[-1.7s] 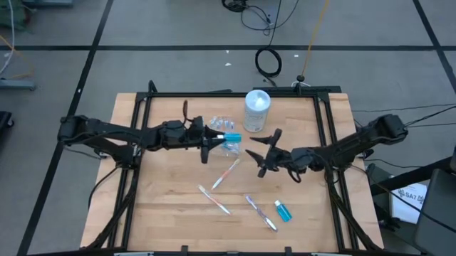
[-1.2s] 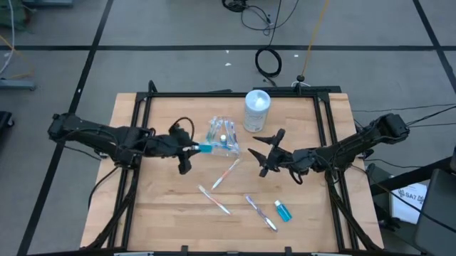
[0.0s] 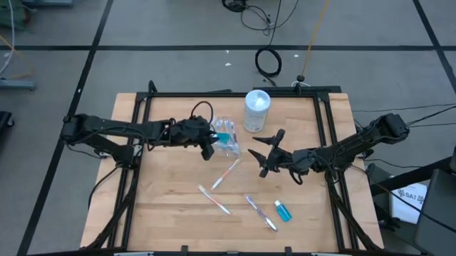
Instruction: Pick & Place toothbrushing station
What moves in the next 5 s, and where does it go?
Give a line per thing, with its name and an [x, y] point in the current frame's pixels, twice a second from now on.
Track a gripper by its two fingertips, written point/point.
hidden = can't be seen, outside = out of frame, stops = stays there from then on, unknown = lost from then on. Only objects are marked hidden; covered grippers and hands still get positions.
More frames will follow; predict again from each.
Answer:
small blue mouthwash bottle: [221, 137] [216, 134] [212, 131] [208, 129] [208, 129] [208, 129] [208, 129] [208, 129] [208, 129] [208, 131] [210, 135]
blue toothbrush: [224, 147] [224, 147] [224, 147] [224, 147] [224, 147] [224, 147] [223, 139] [229, 134] [231, 134] stops
robot's left gripper: [217, 134]/[219, 138] [211, 131]/[214, 135] [209, 129]/[211, 133] [203, 127]/[206, 131] [204, 127]/[207, 131] [204, 127]/[207, 131] [204, 127]/[207, 131] [204, 127]/[207, 131] [204, 127]/[207, 131] [205, 128]/[207, 132] [206, 132]/[208, 136]
robot's right gripper: [249, 149]/[253, 138] [249, 149]/[253, 138] [241, 154]/[243, 142] [223, 152]/[225, 142] [220, 151]/[222, 141] [221, 147]/[222, 143] [222, 138]/[223, 137] [228, 132]/[229, 132] [233, 134]/[234, 134] [232, 135]/[236, 132] [236, 133]/[241, 126]

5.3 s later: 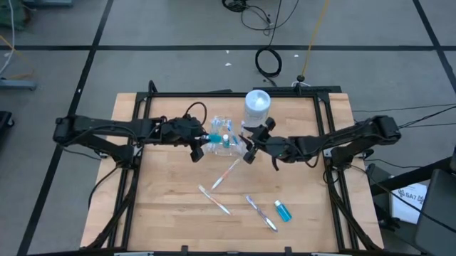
small blue mouthwash bottle: [212, 139] [221, 140] [223, 142] [224, 144] stops
robot's left gripper: [209, 135]/[211, 140] [216, 136]/[218, 142] [219, 140]/[219, 145] [219, 142]/[219, 146] [219, 142]/[219, 148] [219, 137]/[220, 147] [215, 133]/[215, 140] [208, 133]/[208, 141] [208, 149]/[208, 156] [208, 158]/[208, 165] [209, 153]/[208, 161]
robot's right gripper: [240, 134]/[244, 127] [241, 137]/[245, 130] [242, 138]/[246, 131] [242, 138]/[246, 131] [242, 138]/[246, 131] [242, 138]/[246, 131] [243, 139]/[248, 132] [242, 147]/[246, 138] [239, 152]/[243, 143] [237, 167]/[240, 157] [237, 185]/[238, 175]

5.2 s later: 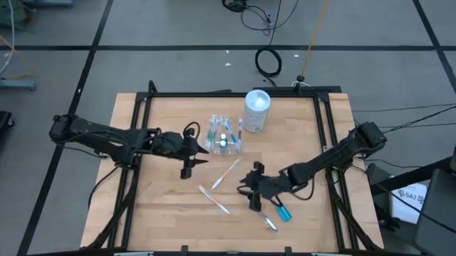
purple and white toothbrush: [261, 213] [262, 215] [255, 203] [248, 192] [241, 173] [237, 141] [236, 134] [234, 136] [231, 138] stops
small blue mouthwash bottle: [283, 211] [283, 211] [284, 208] [286, 204] stops
robot's right gripper: [238, 192]/[240, 183] [251, 210]/[254, 201] [255, 206]/[256, 199] [250, 200]/[250, 199] [231, 171]/[231, 171] [232, 133]/[232, 133] [235, 124]/[235, 124] [234, 133]/[234, 133] [233, 135]/[234, 135] [234, 133]/[237, 128] [241, 143]/[244, 135]

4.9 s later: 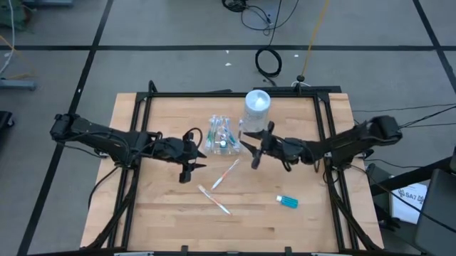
orange and white toothbrush: [226, 174] [226, 174] [226, 174] [226, 174] [226, 174] [226, 174] [226, 174] [226, 174] [227, 173] [234, 167] [237, 166]
robot's left gripper: [207, 157]/[206, 165] [207, 169]/[206, 177] [207, 188]/[206, 196] [209, 196]/[211, 203] [203, 189]/[208, 191] [203, 190]/[208, 192] [199, 205]/[204, 207] [195, 200]/[201, 201] [199, 187]/[204, 189] [207, 178]/[212, 180] [211, 177]/[216, 179]

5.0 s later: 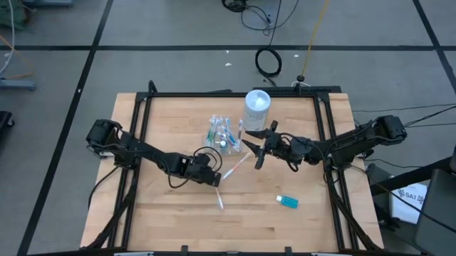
orange and white toothbrush: [217, 191] [215, 189] [212, 186] [207, 181] [203, 161] [205, 142] [210, 128] [212, 130] [213, 132] stops
robot's left gripper: [211, 177]/[216, 179] [210, 176]/[216, 177] [208, 171]/[212, 172] [212, 170]/[212, 170] [213, 152]/[213, 153] [205, 119]/[205, 119] [210, 116]/[210, 116] [211, 126]/[211, 126] [212, 129]/[212, 129] [212, 132]/[213, 133] [212, 135]/[213, 136]

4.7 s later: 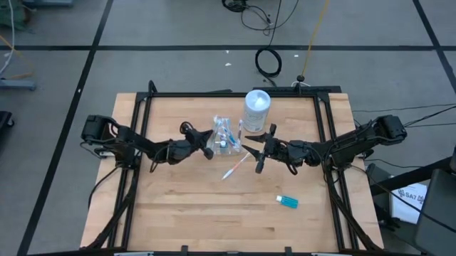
small blue mouthwash bottle: [287, 201] [287, 201] [287, 201] [287, 201] hidden hidden hidden [285, 199] [273, 187] [252, 166] [246, 155]
robot's left gripper: [213, 134]/[213, 134] [211, 134]/[214, 137] [205, 133]/[210, 139] [203, 129]/[208, 134] [202, 126]/[207, 131] [203, 127]/[208, 133] [203, 128]/[208, 133] [203, 127]/[208, 133] [204, 128]/[209, 134] [215, 142]/[216, 150] [230, 145]/[231, 158]
robot's right gripper: [242, 144]/[245, 137] [242, 145]/[245, 137] [241, 151]/[244, 142] [238, 175]/[239, 163] [257, 194]/[257, 181] [280, 204]/[281, 191] [285, 207]/[284, 195] [285, 205]/[284, 195] [267, 193]/[267, 186] [246, 166]/[246, 159] [241, 157]/[242, 151]

